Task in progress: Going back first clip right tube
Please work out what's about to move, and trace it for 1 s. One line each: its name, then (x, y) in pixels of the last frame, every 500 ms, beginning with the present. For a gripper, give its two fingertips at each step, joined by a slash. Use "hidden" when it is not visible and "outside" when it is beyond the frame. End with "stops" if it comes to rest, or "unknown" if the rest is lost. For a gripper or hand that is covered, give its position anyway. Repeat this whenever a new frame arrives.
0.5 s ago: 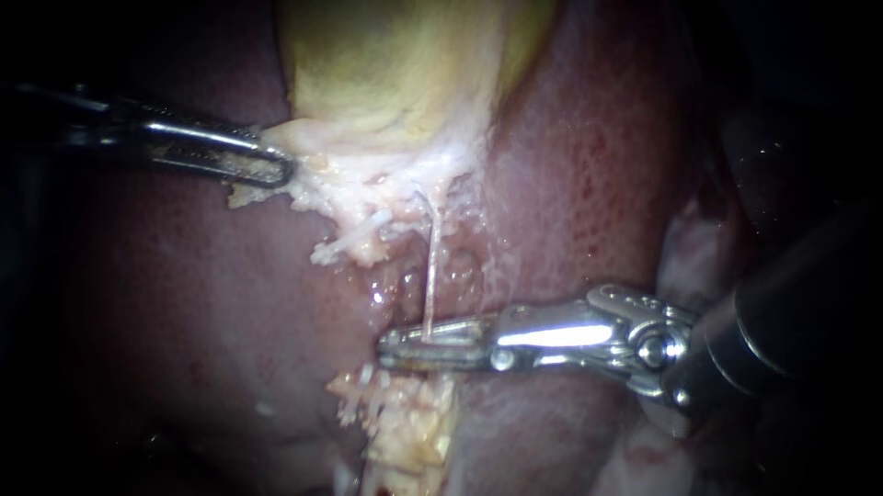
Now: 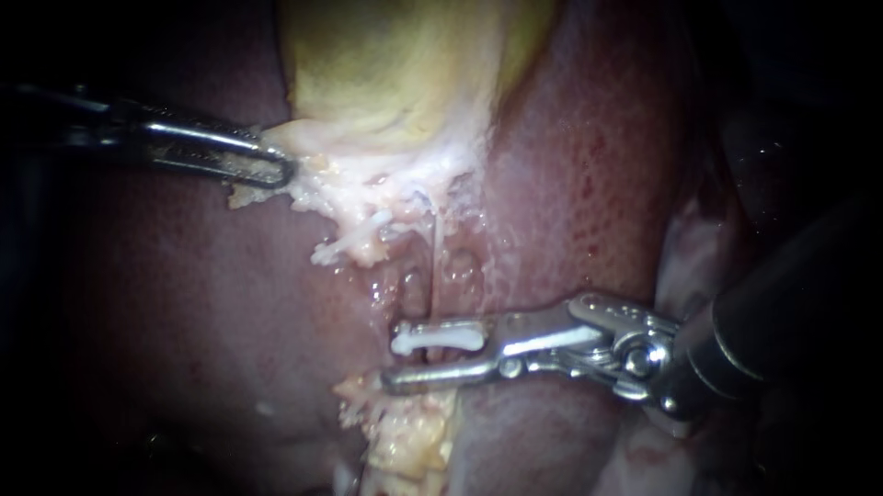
white surgical clip: (437, 336) (443, 319) (438, 319)
right gripper: (396, 328)/(384, 380) (444, 289)/(431, 352) (501, 270)/(499, 344)

